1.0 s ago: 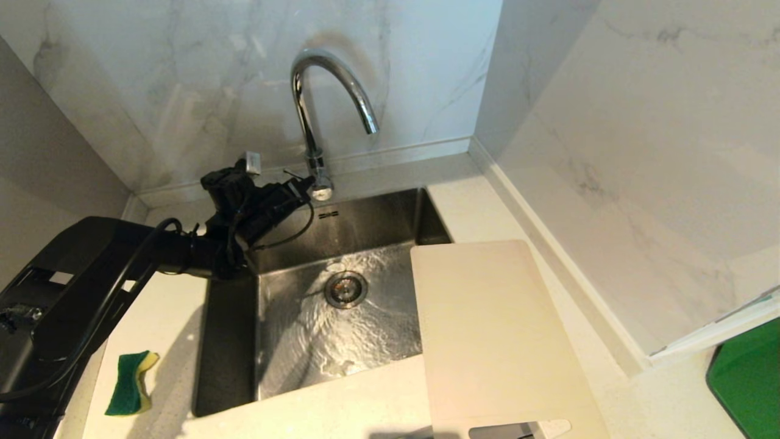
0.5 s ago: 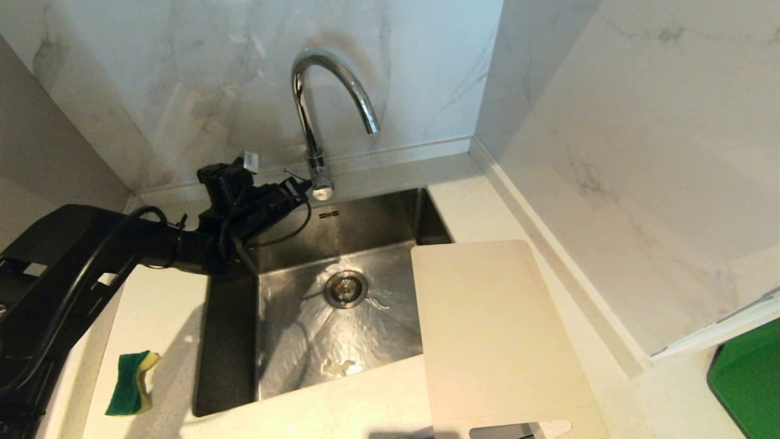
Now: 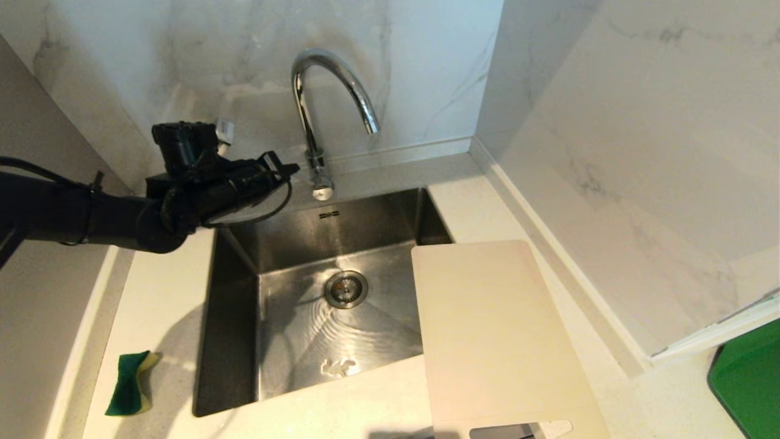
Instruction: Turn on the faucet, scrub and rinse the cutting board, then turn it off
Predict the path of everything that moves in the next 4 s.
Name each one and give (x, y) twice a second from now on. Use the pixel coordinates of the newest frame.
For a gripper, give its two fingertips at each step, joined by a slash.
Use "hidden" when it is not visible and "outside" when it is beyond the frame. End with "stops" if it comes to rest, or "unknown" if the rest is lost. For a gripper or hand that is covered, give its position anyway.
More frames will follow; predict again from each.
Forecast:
robot's left gripper: (290, 169)/(291, 169) (197, 176)/(198, 176) (95, 204)/(96, 204) (38, 235)/(39, 235) (69, 275)/(70, 275) (25, 354)/(26, 354) outside outside outside

